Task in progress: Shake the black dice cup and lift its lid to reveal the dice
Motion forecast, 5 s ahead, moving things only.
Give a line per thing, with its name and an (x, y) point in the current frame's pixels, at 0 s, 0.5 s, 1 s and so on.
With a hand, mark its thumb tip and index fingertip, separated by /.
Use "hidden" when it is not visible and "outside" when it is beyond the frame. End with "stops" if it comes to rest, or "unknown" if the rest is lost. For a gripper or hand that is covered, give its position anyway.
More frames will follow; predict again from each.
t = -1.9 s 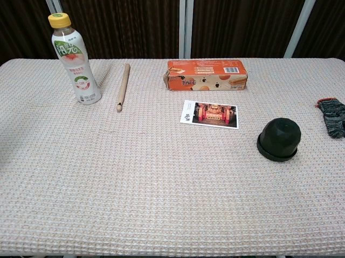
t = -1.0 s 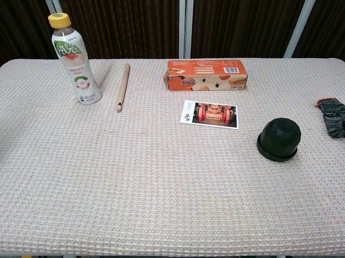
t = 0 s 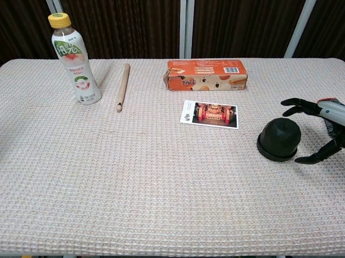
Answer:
black dice cup lid: (280, 138) (280, 138) (280, 138) (280, 138) (280, 137) (284, 125) (293, 80) (310, 45) (296, 60) (316, 98) (263, 86)
black dice cup base tray: (277, 145) (277, 145) (277, 145) (277, 145) (277, 145) (280, 133) (285, 89) (300, 57) (288, 72) (311, 107) (260, 97)
five-fingered robot hand: (295, 160)/(281, 103) (286, 163)/(273, 107) (281, 163)/(268, 108) (279, 162)/(268, 108) (278, 160)/(268, 107) (281, 149)/(274, 108) (286, 109)/(284, 58) (301, 78)/(303, 21) (291, 90)/(290, 36) (312, 122)/(310, 80) (260, 112)/(258, 65)

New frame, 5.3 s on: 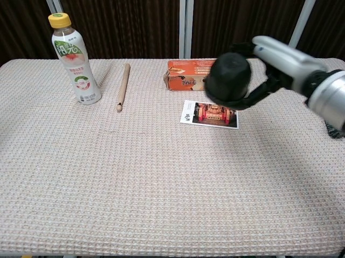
black dice cup lid: (229, 77) (289, 86) (314, 82) (257, 99) (229, 114) (250, 105) (260, 104) (288, 111) (281, 131) (282, 136) (281, 138)
black dice cup base tray: (226, 88) (285, 96) (308, 93) (254, 108) (227, 123) (248, 113) (258, 113) (284, 119) (278, 139) (279, 144) (278, 146)
five-fingered robot hand: (226, 105)/(224, 54) (287, 111)/(281, 66) (311, 108)/(306, 63) (257, 125)/(249, 79) (229, 139)/(220, 94) (249, 129)/(241, 85) (260, 129)/(251, 84) (287, 136)/(278, 92) (280, 155)/(270, 114) (283, 159)/(271, 112) (286, 158)/(270, 101)

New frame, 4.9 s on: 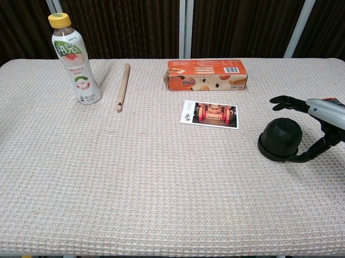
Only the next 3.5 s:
black dice cup lid: (281, 138) (281, 138) (280, 135) (295, 110) (326, 102) (301, 100) (291, 108) (291, 108)
five-fingered robot hand: (286, 159)/(271, 101) (284, 154)/(270, 101) (282, 148)/(270, 103) (296, 124)/(288, 75) (327, 116)/(323, 69) (306, 108)/(305, 60) (315, 103)/(319, 40) outside

